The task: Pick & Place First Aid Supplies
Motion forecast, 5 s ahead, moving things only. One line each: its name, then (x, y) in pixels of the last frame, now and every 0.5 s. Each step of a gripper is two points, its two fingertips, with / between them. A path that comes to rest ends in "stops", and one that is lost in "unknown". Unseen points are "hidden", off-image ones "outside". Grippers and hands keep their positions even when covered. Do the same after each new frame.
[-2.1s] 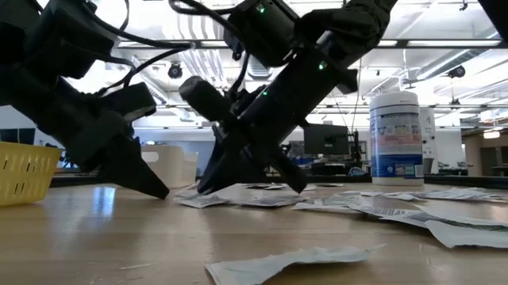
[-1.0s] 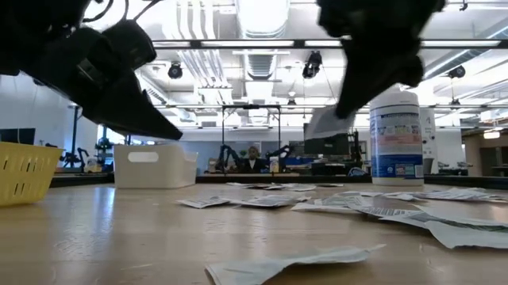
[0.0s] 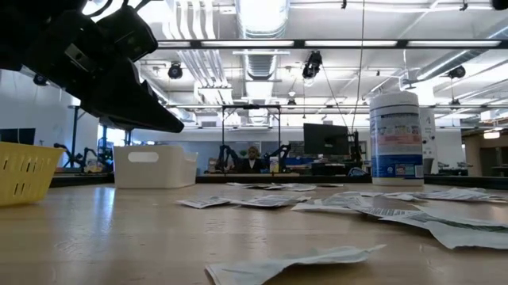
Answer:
robot's left gripper: (178, 127)/(176, 123) (178, 127)/(175, 123) (178, 127)/(175, 124) (178, 128)/(175, 124) (176, 120)/(172, 115) (189, 114)/(185, 109) (226, 123)/(224, 119) (248, 169)/(247, 169) (246, 192)/(248, 193) (238, 204)/(239, 205) (236, 205)/(238, 207)
robot's right gripper: outside outside outside outside outside (506, 23)/(506, 40) (389, 70)/(393, 79) (355, 109)/(361, 116) (312, 125)/(321, 134) (296, 142)/(309, 154) (283, 166)/(297, 180)

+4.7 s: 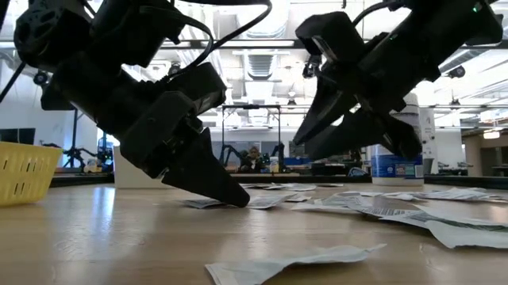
white printed packet: (266, 201) (266, 201) (266, 201) (268, 201) (279, 198) (282, 196) (279, 180) (325, 147) (406, 108) (462, 74) hidden
white barcoded packet: (204, 202) (204, 202) (204, 202) (206, 202) (217, 202) (222, 202) stops
robot's left gripper: (237, 205)/(238, 206) (236, 206)/(237, 208) (235, 207)/(237, 207) (236, 206)/(239, 206) (254, 207)/(258, 206) (257, 207)/(260, 207) (250, 196)/(252, 197) (240, 155)/(240, 154) (220, 154)/(217, 152) (216, 154)/(213, 152) (216, 155)/(213, 153)
robot's right gripper: (296, 143)/(309, 156) (273, 161)/(287, 174) (284, 180)/(299, 192) (285, 182)/(301, 195) (285, 197)/(301, 209) (287, 200)/(296, 207) (283, 179)/(283, 179) (316, 146)/(316, 146) (409, 105)/(409, 105) outside outside

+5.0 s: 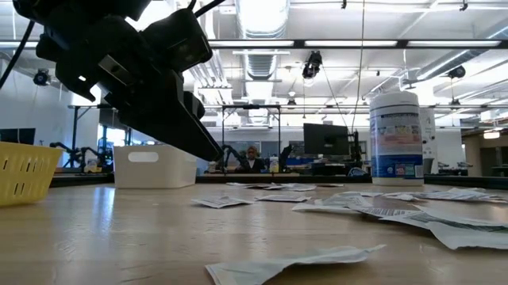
robot's left gripper: (216, 155)/(213, 153) (216, 155)/(213, 153) (215, 156)/(212, 153) (215, 156)/(212, 154) (215, 155)/(212, 153) (215, 156)/(212, 154) (213, 161)/(210, 160) (218, 159)/(217, 160) (243, 151)/(243, 152) (250, 154)/(250, 153) (252, 151)/(253, 150)
robot's right gripper: outside outside outside outside outside outside outside (380, 109)/(387, 114) (353, 122)/(358, 124) (345, 134)/(349, 134) (331, 129)/(335, 130)

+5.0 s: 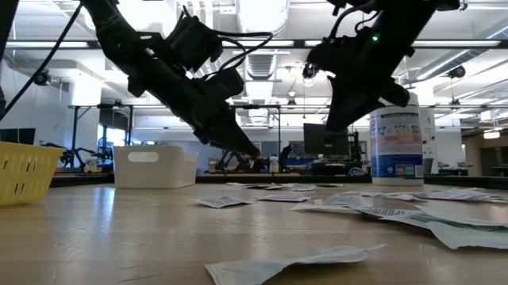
white square packet: (365, 194) (365, 194) (364, 194) (342, 194) (310, 194) (303, 193) stops
robot's left gripper: (252, 151)/(253, 150) (277, 121)/(278, 117) (279, 150)/(280, 147) (278, 152)/(279, 149) (272, 177)/(273, 175) (276, 193)/(279, 193) (271, 201)/(273, 200) (270, 202)/(272, 201) (269, 205)/(271, 203) (274, 192)/(276, 191) (281, 182)/(281, 182)
robot's right gripper: (329, 129)/(333, 130) (359, 161)/(363, 161) (357, 173)/(361, 173) (342, 197)/(346, 198) (304, 195)/(308, 196) (298, 191)/(302, 192) (314, 161)/(319, 162) (332, 184)/(342, 186) (325, 192)/(335, 196) stops

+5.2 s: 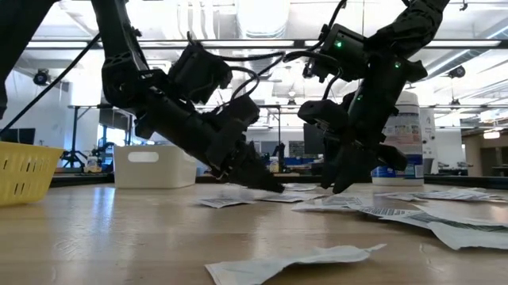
white square packet: (300, 194) (298, 194) (297, 194) (295, 193) (293, 192) (291, 192) (291, 192) (291, 190) (291, 189) (292, 189) (294, 179)
robot's left gripper: (278, 187)/(278, 187) (268, 200)/(268, 200) (266, 202)/(266, 202) (264, 202)/(264, 202) (259, 207)/(259, 207) (258, 208)/(258, 208) (258, 208)/(258, 208) (258, 210)/(258, 210) (258, 209)/(258, 209) (263, 198)/(263, 198) (261, 181)/(265, 178)
robot's right gripper: (325, 193)/(335, 197) (325, 193)/(334, 198) (317, 193)/(327, 199) (315, 195)/(326, 202) (309, 190)/(320, 199) (308, 200)/(318, 207) (300, 203)/(311, 210) (296, 198)/(307, 204) (292, 194)/(297, 197) (293, 192)/(293, 192) (297, 180)/(297, 180)

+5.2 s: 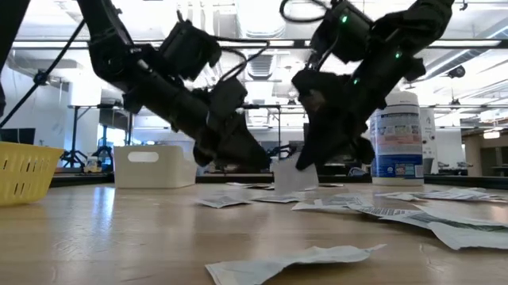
white square packet: (294, 174) (294, 140) (283, 119) (276, 116) (277, 124) (273, 135) (252, 133) (202, 117) (177, 121) hidden hidden
robot's left gripper: (262, 162)/(266, 158) (262, 120)/(263, 111) (263, 112)/(261, 102) (265, 104)/(264, 99) (256, 115)/(256, 115) (253, 121)/(253, 121) (237, 121)/(237, 121) (190, 104)/(190, 104) (165, 105)/(165, 105) (165, 131)/(165, 131) (159, 142)/(159, 142)
robot's right gripper: (299, 168)/(299, 168) (301, 134)/(301, 135) (287, 110)/(287, 110) (283, 111)/(283, 111) (281, 115)/(281, 116) (282, 107)/(287, 115) (304, 97)/(309, 108) (308, 105)/(313, 114) (307, 110)/(312, 119) stops

